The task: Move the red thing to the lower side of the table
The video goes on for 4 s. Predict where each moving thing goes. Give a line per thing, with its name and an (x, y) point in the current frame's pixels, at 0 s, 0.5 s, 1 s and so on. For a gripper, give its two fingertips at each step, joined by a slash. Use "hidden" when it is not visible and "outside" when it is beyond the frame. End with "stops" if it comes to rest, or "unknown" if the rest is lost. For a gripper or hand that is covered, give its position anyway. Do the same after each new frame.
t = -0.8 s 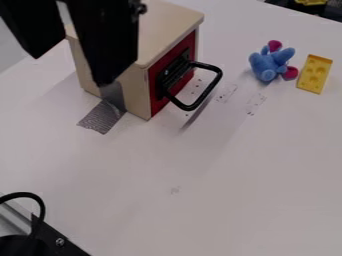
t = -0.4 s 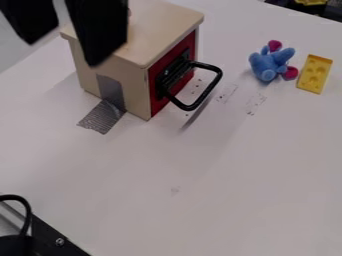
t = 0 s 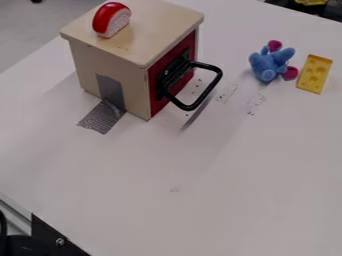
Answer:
red and white toy sushi: (111, 20) (111, 20) (111, 20) (112, 21) (109, 18) (88, 20) (54, 64) (60, 109) (67, 154)
black robot gripper: outside outside (85, 10)/(114, 20) (93, 21)/(119, 30) (96, 27)/(120, 36) (74, 29)/(100, 39) (41, 71)/(70, 83) (47, 113)/(76, 125) (54, 155)/(82, 168)

